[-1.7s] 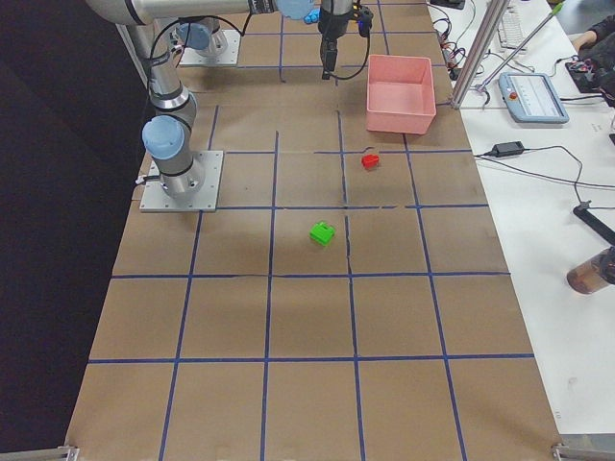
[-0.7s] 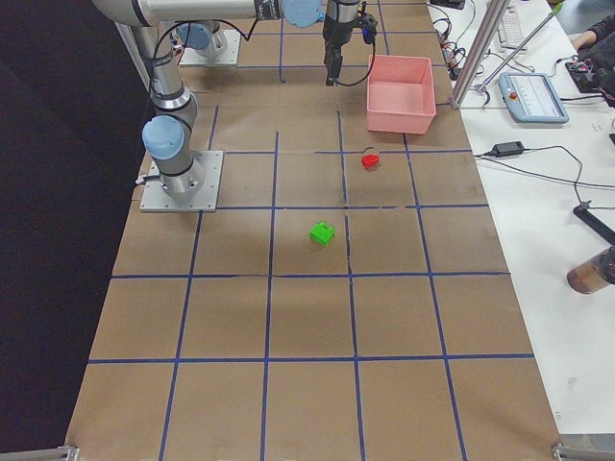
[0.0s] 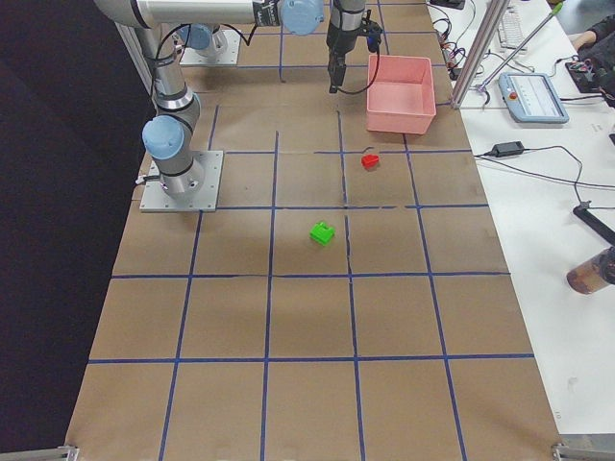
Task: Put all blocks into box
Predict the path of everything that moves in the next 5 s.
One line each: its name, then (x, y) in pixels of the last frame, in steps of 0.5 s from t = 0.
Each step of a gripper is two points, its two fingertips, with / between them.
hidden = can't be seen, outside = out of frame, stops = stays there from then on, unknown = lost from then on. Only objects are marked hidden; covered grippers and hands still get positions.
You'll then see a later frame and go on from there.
robot's left gripper: outside outside outside outside outside/(324, 1) (320, 1)/(328, 10) (321, 7)/(329, 16) (318, 12)/(326, 21) (313, 15)/(321, 24) stops
robot's right gripper: (332, 75)/(333, 96) (341, 100)/(341, 123) (355, 149)/(353, 173) (358, 173)/(349, 196) (352, 191)/(341, 213) (341, 208)/(327, 228) (332, 222)/(317, 241) (330, 225)/(315, 243) (327, 224)/(311, 242) (327, 226)/(313, 242) (325, 229)/(314, 241)

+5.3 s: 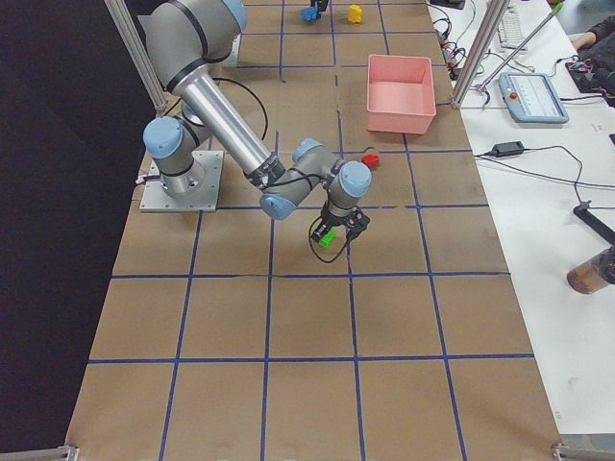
green block: (325, 235) (350, 215) (368, 191) (373, 162) (378, 133) (379, 130) (380, 128) (385, 144) (391, 167) (397, 191) (399, 199)
blue block: (311, 13) (329, 11) (341, 9) hidden hidden hidden (405, 97) stops
robot's left gripper: (312, 17)/(318, 23) (323, 11)/(329, 15) (349, 14)/(358, 18) (375, 34)/(387, 36) (399, 58)/(413, 59) (402, 64)/(417, 65) (393, 59)/(411, 63) (379, 26)/(389, 37) (363, 2)/(362, 14) outside/(345, 7) outside/(345, 8)
robot's right gripper: (327, 229)/(317, 241) (348, 220)/(337, 232) (372, 178)/(366, 193) (377, 133)/(375, 147) (376, 124)/(376, 138) (376, 124)/(376, 137) (378, 121)/(378, 135) (397, 98)/(399, 112) (405, 81)/(406, 89) stops

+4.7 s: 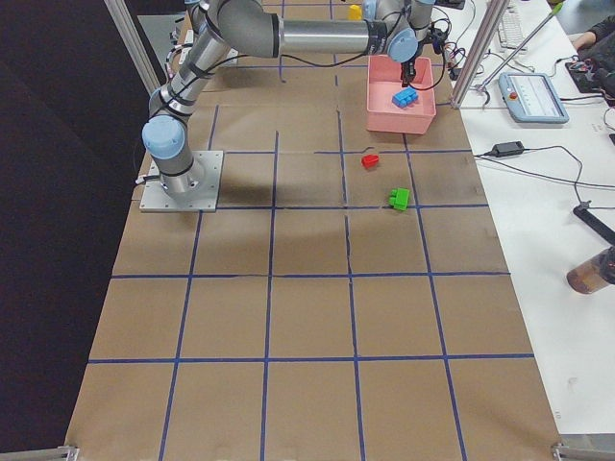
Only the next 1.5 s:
robot's left gripper: outside/(343, 6) outside/(346, 9) (357, 4)/(354, 15) (362, 13)/(363, 25)
robot's right gripper: (403, 80)/(404, 87) (403, 79)/(406, 91) (402, 74)/(404, 92) (378, 71)/(377, 89)

